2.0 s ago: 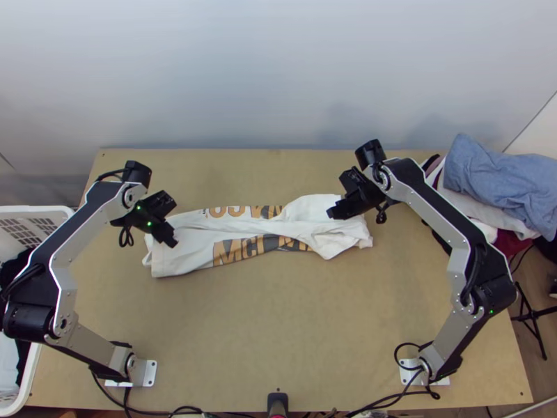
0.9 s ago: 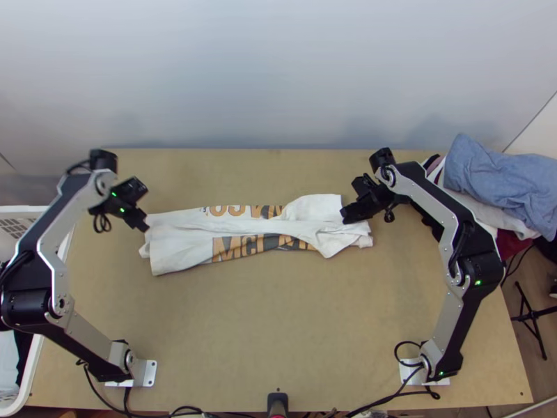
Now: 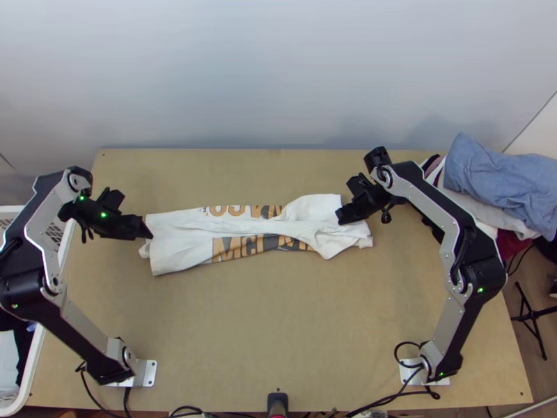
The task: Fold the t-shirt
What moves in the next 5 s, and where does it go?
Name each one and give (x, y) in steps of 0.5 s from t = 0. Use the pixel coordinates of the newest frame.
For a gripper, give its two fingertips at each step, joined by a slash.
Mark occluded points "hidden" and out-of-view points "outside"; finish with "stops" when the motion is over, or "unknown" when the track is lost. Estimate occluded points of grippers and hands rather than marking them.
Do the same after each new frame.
white printed t-shirt: (256, 233) (256, 233) (256, 233) (258, 231) (250, 228) (238, 226) (248, 223) (274, 220) (287, 221) stops
robot's left gripper: (134, 241)/(153, 239) (144, 248)/(161, 241) (158, 248)/(171, 240) (178, 242)/(181, 240) (165, 229)/(166, 228) (142, 225)/(143, 223) (192, 205)/(194, 204) (268, 203)/(270, 203) (310, 213)/(317, 213) (313, 200)/(328, 203) (259, 196)/(265, 200)
robot's right gripper: (338, 224)/(338, 224) (336, 226)/(336, 226) (335, 227)/(335, 227) (332, 230)/(332, 230) (327, 229)/(327, 229) (340, 221)/(340, 221) (351, 223)/(351, 223) (357, 230)/(357, 230) (361, 231)/(361, 231) (361, 228)/(361, 228) (339, 230)/(340, 230)

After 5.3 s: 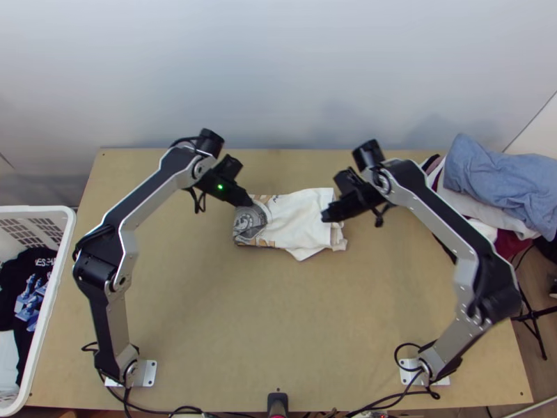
white printed t-shirt: (291, 222) (291, 223) (291, 224) (289, 223) (287, 223) (287, 223) (287, 223) (287, 223) (287, 223) (287, 223) (275, 222)
robot's left gripper: (253, 207)/(253, 207) (260, 233)/(260, 233) (253, 236)/(253, 236) (251, 232)/(251, 232) (248, 227)/(258, 232) (232, 202)/(251, 211) (186, 198)/(206, 204) (168, 211)/(188, 218) (167, 220)/(186, 227) (165, 229)/(184, 236) (156, 236)/(175, 242)
robot's right gripper: (320, 221)/(321, 221) (301, 222)/(301, 221) (324, 232)/(324, 231) (356, 215)/(357, 215) (319, 206)/(324, 204) (318, 216)/(340, 215) (324, 231)/(346, 233) (321, 219)/(340, 225) (321, 219)/(339, 227) (313, 220)/(330, 229) (295, 228)/(310, 234)

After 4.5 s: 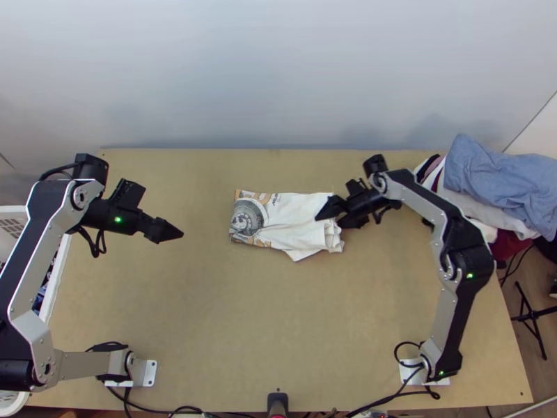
white printed t-shirt: (287, 223) (275, 222) (300, 195) (326, 169) (351, 142) (432, 127) (473, 131) (499, 136) (503, 146) (500, 159) (500, 164)
robot's left gripper: (165, 229)/(184, 236) (156, 236)/(175, 242) (149, 239)/(168, 245) (146, 242)/(164, 248) (147, 243)/(165, 250) (149, 243)/(166, 251) (153, 243)/(169, 251) (153, 243)/(170, 251) (154, 245)/(171, 253) (154, 248)/(171, 256) (157, 250)/(175, 257)
robot's right gripper: (313, 220)/(330, 229) (295, 228)/(310, 234) (296, 218)/(300, 219) (303, 168)/(306, 169) (348, 140)/(353, 141) (430, 125)/(436, 126) (481, 129)/(488, 129) (506, 136)/(514, 135) (509, 144)/(517, 143) (516, 160)/(523, 160) (527, 168)/(533, 168)

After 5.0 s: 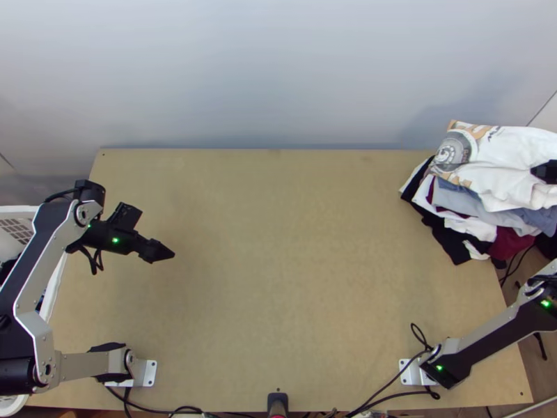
white printed t-shirt: (500, 164) (511, 163) (511, 163) (511, 163) (512, 163) (512, 163) (511, 163) (509, 164) (508, 165) stops
robot's left gripper: (157, 250)/(175, 257) (159, 251)/(177, 259) (160, 250)/(178, 258) (160, 249)/(178, 256) (157, 249)/(176, 257) (151, 252)/(172, 260) (138, 261)/(160, 268) (136, 265)/(158, 271) (135, 268)/(158, 274) (134, 269)/(157, 275) (130, 266)/(154, 273)
robot's right gripper: (527, 168)/(533, 168) (537, 177)/(545, 178) (537, 176)/outside outside outside outside (511, 134)/(511, 134) (496, 147)/(496, 147) (485, 153)/(498, 156) (472, 145)/(503, 151) (480, 132)/(518, 139)

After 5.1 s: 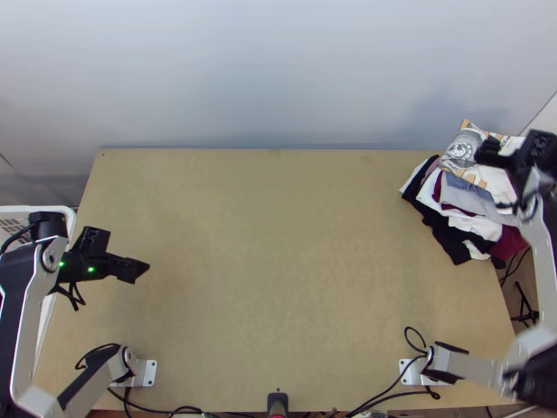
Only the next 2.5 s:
robot's left gripper: (126, 262)/(151, 268) (97, 246)/(134, 253) (110, 252)/(145, 258) (118, 256)/(152, 262) stops
robot's right gripper: (485, 134)/(525, 141) (477, 190)/(527, 195) (437, 236)/(479, 239) (418, 249)/(457, 250) stops

